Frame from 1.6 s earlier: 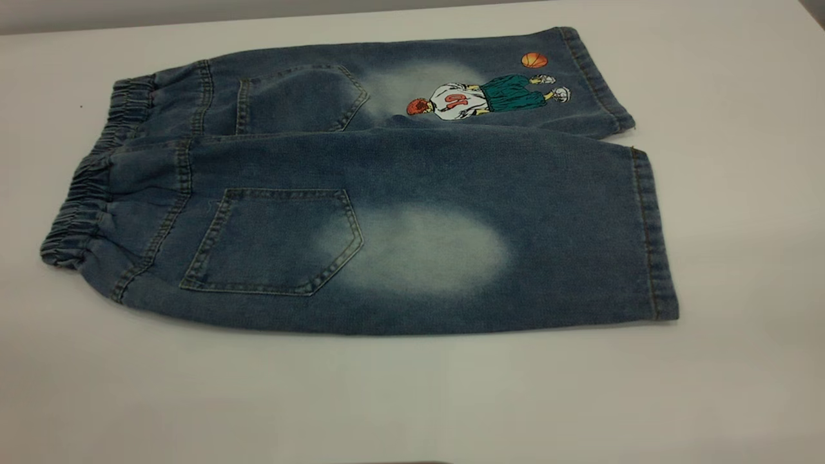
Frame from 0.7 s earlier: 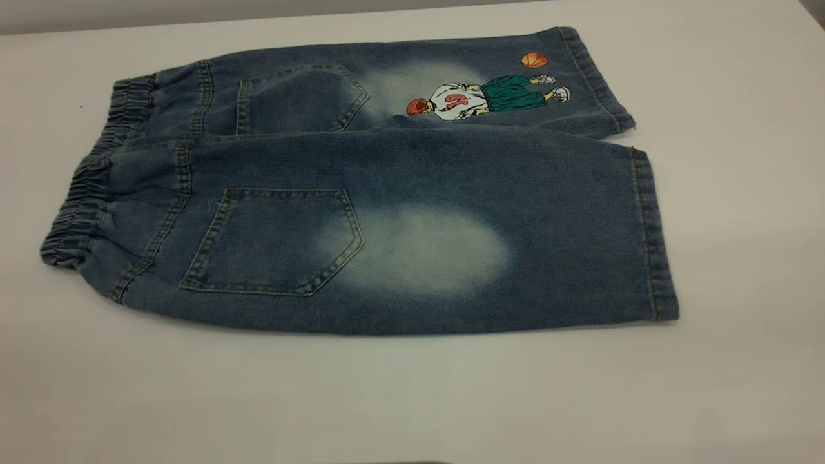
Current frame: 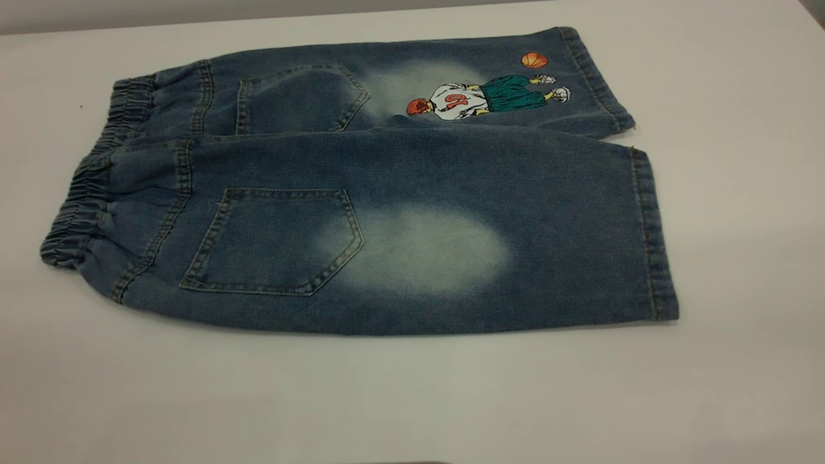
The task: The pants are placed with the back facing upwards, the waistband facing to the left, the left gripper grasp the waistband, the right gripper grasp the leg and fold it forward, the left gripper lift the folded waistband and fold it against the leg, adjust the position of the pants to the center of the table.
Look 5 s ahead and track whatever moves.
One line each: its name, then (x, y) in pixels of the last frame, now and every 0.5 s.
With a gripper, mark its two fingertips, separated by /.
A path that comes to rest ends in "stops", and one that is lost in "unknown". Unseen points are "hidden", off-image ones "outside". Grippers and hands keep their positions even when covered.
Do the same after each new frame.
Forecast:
blue denim pants: (367, 188) (367, 188) (367, 188) (367, 188) (367, 188) (367, 188) (367, 188) (367, 188) (364, 191) (381, 190) (384, 186)
left gripper: outside outside outside outside outside (23, 185)/(0, 214) (69, 225)/(2, 255) (97, 253)/(24, 280) (87, 249)/(74, 257) (122, 214)/(110, 221) (128, 183)/(117, 189)

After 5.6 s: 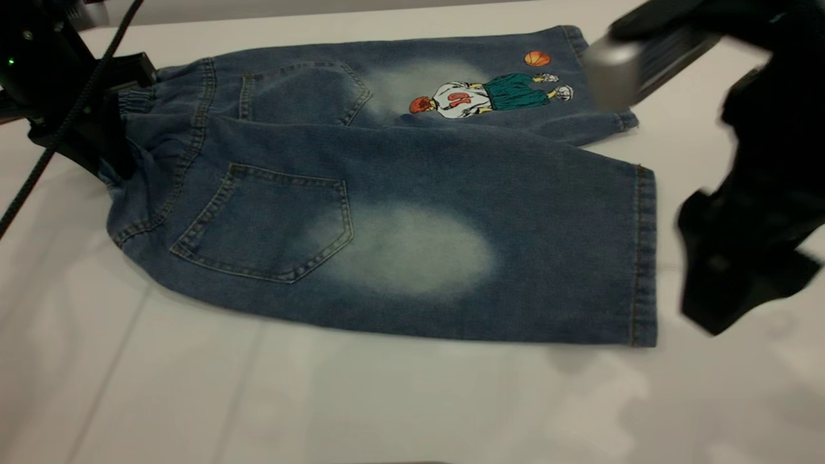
blue denim pants: (384, 186) (384, 186) (384, 186) (384, 186) (378, 175) (366, 153) (380, 127) (405, 100) (412, 79) (410, 62) (394, 54)
left gripper: (129, 178)/(117, 184) (130, 177)/(119, 184) (130, 177)/(119, 184) (130, 177)/(119, 184) (135, 173)/(123, 181) (144, 167)/(134, 175) (183, 126)/(172, 136) (232, 71)/(222, 85) (250, 35)/(240, 48) (249, 11)/(239, 21) (221, 6)/(211, 17)
right gripper: (703, 322)/(690, 251) (608, 341)/(595, 287) (603, 340)/(593, 300) (598, 338)/(590, 314) (593, 291)/(586, 275) (588, 195)/(579, 179) (603, 125)/(595, 111) (627, 66)/(620, 53) outside outside outside

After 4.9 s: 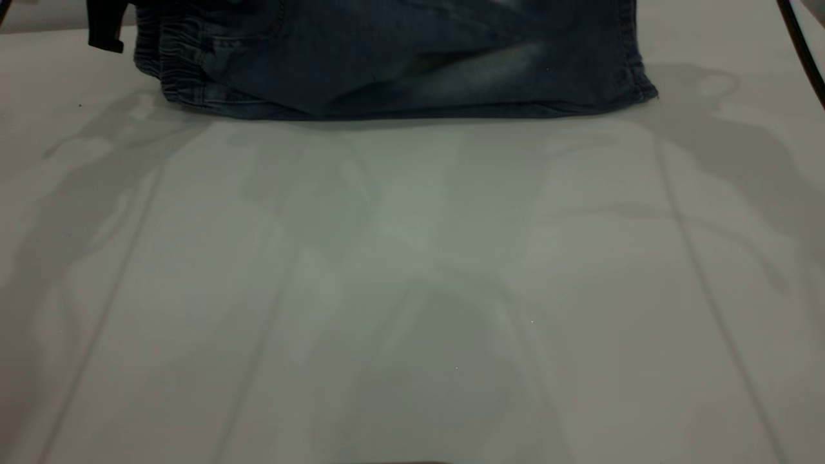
left gripper: (227, 5)/(217, 15) (203, 11)/(193, 21) (194, 18)/(182, 28) (202, 14)/(175, 24) outside outside (135, 31)/(77, 39) (170, 43)/(117, 58) (190, 57)/(143, 75) (195, 62)/(157, 79) (197, 57)/(181, 66)

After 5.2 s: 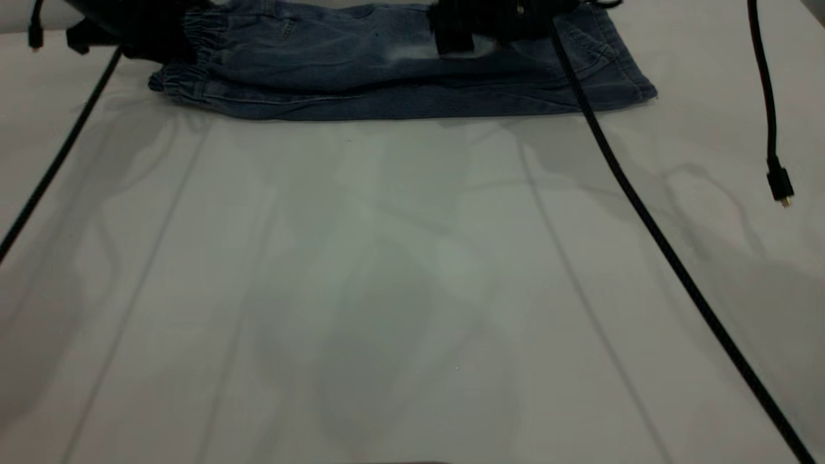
blue denim pants: (398, 61) (391, 65) (396, 80) (416, 88) (460, 92) (506, 105) (522, 111) (522, 112) (496, 131) (464, 152) (464, 151)
left gripper: (197, 55)/(188, 62) (178, 0)/(168, 0) outside outside outside outside (526, 49)/(469, 13) (511, 101)/(455, 65) (468, 150)/(415, 113) (425, 173)/(376, 133) outside
right gripper: (446, 49)/(436, 26) (432, 103)/(423, 75) outside outside outside outside outside outside outside outside outside

